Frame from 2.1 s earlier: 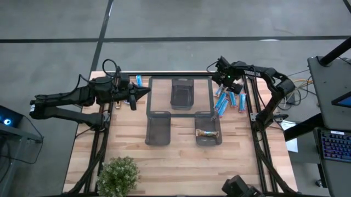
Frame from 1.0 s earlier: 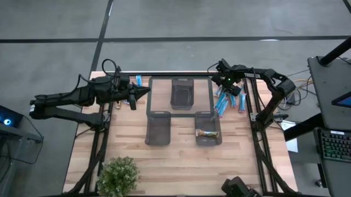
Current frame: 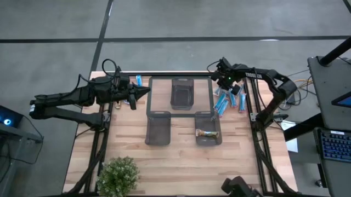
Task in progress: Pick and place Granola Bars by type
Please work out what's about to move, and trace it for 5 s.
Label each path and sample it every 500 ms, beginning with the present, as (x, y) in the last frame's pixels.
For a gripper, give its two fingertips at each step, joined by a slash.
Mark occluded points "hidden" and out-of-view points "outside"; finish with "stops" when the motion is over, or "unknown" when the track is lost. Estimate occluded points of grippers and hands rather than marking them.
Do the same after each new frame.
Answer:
blue and gold granola bar: (220, 87) (218, 79) (215, 79) (211, 95) (209, 116) (205, 130) (199, 134) stops
robot's right gripper: (219, 87)/(220, 88) (217, 77)/(219, 78) (214, 75)/(215, 76) (208, 94)/(210, 94) (207, 113)/(208, 113) (204, 127)/(206, 127) (201, 131)/(206, 131) (201, 130)/(206, 130) (203, 130)/(204, 130) (204, 128)/(204, 128) (207, 119)/(207, 119)

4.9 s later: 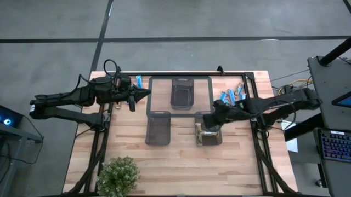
robot's left gripper: (151, 91)/(151, 91) (151, 91)/(151, 91) (151, 91)/(151, 91) (149, 86)/(149, 86) (144, 81)/(145, 83) (142, 71)/(147, 77) (138, 64)/(145, 67) (137, 62)/(144, 64) (136, 61)/(143, 63) (135, 58)/(142, 59) (135, 65)/(142, 67)
robot's right gripper: (206, 122)/(206, 122) (215, 111)/(215, 111) (225, 103)/(225, 102) (230, 101)/(230, 101) (230, 101)/(230, 101) (230, 101)/(230, 101) (229, 102)/(229, 101) (227, 104)/(227, 103) stops

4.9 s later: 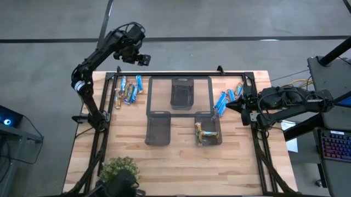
robot's left gripper: (134, 65)/(141, 66) (135, 73)/(142, 74) (139, 82)/(145, 81) (142, 83)/(149, 82) (144, 83)/(151, 81) (139, 87)/(146, 85) (139, 89)/(145, 87) (138, 85)/(144, 83) (138, 85)/(144, 84) (138, 87)/(144, 86) (140, 87)/(142, 86)

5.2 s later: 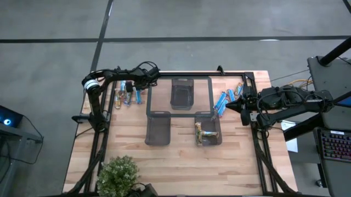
blue granola bar: (140, 85) (140, 84) hidden hidden hidden (190, 82) (199, 96) (202, 107) (204, 116) (208, 117) (215, 120)
robot's left gripper: (141, 87)/(142, 86) (141, 86)/(142, 86) (146, 81)/(147, 81) (155, 70)/(156, 70) (170, 74)/(172, 75) (188, 89)/(190, 89) (197, 102)/(198, 103) (206, 114)/(207, 114) (202, 121)/(203, 121) (207, 122)/(208, 122) (213, 123)/(214, 123)

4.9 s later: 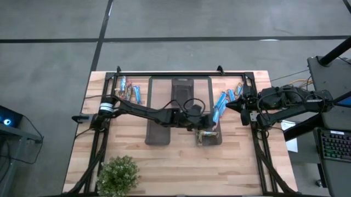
blue granola bar: (216, 119) (212, 123) (210, 124) (210, 126) (210, 131) (210, 134) stops
robot's left gripper: (214, 124)/(215, 123) (211, 127)/(212, 126) (209, 127)/(210, 126) (209, 126)/(210, 125) (208, 127)/(211, 125) (208, 129)/(212, 127) (210, 128)/(210, 128) (212, 123)/(212, 123) (206, 110)/(206, 110) (189, 102)/(189, 102) (170, 97)/(170, 97)

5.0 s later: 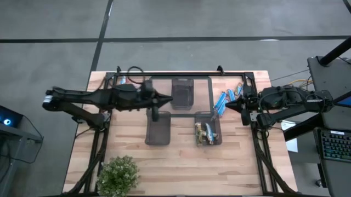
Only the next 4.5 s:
robot's left gripper: (171, 97)/(171, 97) (150, 89)/(150, 89) (142, 89)/(142, 89) (142, 90)/(142, 90) (142, 90)/(142, 90) (142, 90)/(142, 90) (142, 91)/(142, 91) (142, 90)/(142, 90) (142, 90)/(142, 90) (144, 92)/(144, 92)
robot's right gripper: (225, 105)/(225, 105) (225, 100)/(225, 100) (226, 96)/(226, 96) (227, 89)/(227, 89) (226, 80)/(226, 80) (223, 70)/(223, 70) (226, 64)/(226, 64) (232, 60)/(232, 60) (229, 66)/(229, 66) (226, 72)/(226, 72)

